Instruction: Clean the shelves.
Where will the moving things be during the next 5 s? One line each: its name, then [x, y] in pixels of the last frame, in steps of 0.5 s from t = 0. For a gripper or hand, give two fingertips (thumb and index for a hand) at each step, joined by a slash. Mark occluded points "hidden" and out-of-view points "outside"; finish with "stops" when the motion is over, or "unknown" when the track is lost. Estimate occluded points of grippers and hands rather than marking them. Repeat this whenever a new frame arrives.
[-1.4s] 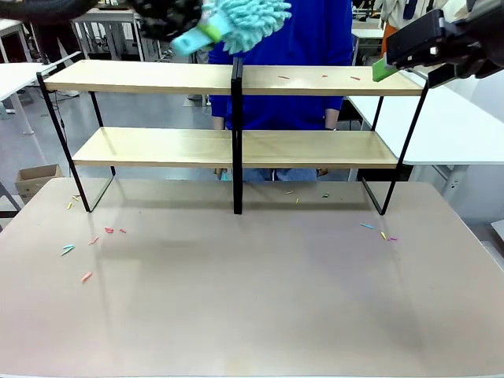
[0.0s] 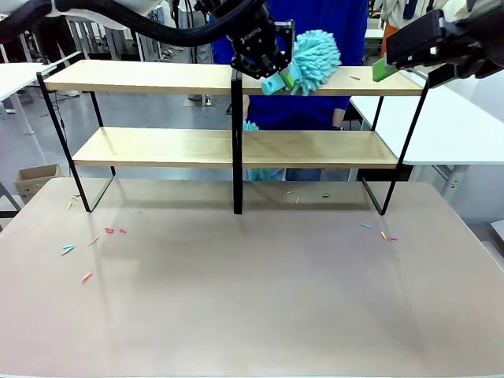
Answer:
turquoise microfiber duster: [305, 64] [317, 87] [293, 95] [218, 61] [65, 22] [3, 15] [5, 20] [6, 20] [34, 63] [79, 133] [125, 204]
turquoise microfiber duster: [254, 150] [261, 155] [293, 165] [338, 166] [351, 167] [341, 159] [271, 161] hidden hidden hidden hidden
small red paper scrap: [355, 78] hidden [367, 234] stops
small yellow paper scrap: [297, 201] [297, 201] [297, 201] hidden hidden [381, 198] stops
small green paper scrap: [325, 195] [325, 195] [325, 195] hidden [393, 195] stops
hand on the left: [247, 120]/[243, 127] [265, 122]/[259, 129] [294, 129]/[288, 137] [329, 127]/[323, 136] [334, 124]/[327, 132] [318, 123]/[313, 130] [261, 139]/[257, 147] [227, 162]/[223, 171] [225, 170]/[220, 180] stops
hand on the right: [327, 163]/[325, 171] [335, 158]/[333, 166] outside [338, 152]/[337, 161] [338, 153]/[337, 162] [339, 154]/[337, 162] [336, 157]/[334, 166] [324, 166]/[324, 175] [317, 171]/[317, 180] [315, 170]/[314, 179] [312, 170]/[310, 179]
robot's left gripper: [291, 85]/[286, 88] [294, 106]/[290, 108] [227, 92]/[225, 96] [178, 48]/[177, 53] outside outside outside outside outside outside [63, 220]/[64, 222]
robot's right gripper: [428, 82]/[379, 72] [428, 82]/[379, 72] [428, 82]/[379, 72] [429, 82]/[379, 72] [429, 82]/[379, 72] [429, 82]/[379, 72] [429, 82]/[379, 72] [429, 82]/[379, 72] [429, 82]/[379, 72] [433, 115]/[386, 105] [450, 200]/[425, 165]

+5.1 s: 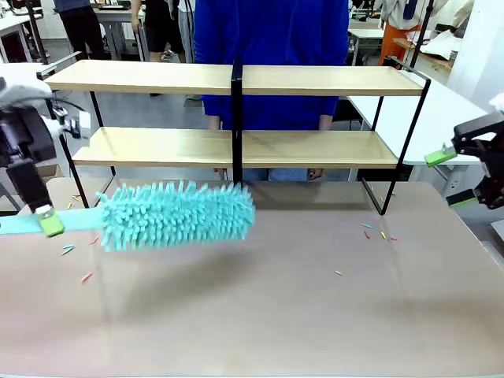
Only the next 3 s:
turquoise microfiber duster: [134, 218] [130, 227] [127, 236] [128, 256] [130, 270] stops
robot's left gripper: [56, 234]/[57, 235] [33, 236]/[35, 237] [53, 241]/[55, 240] [30, 238]/[49, 229] outside outside/[11, 170] outside/[15, 152]
robot's right gripper: [447, 202]/[428, 162] [434, 219]/[426, 176] [441, 210]/[432, 167] [441, 212]/[432, 168] [442, 208]/[434, 164] [452, 150]/[456, 91] [453, 151]/[456, 93]

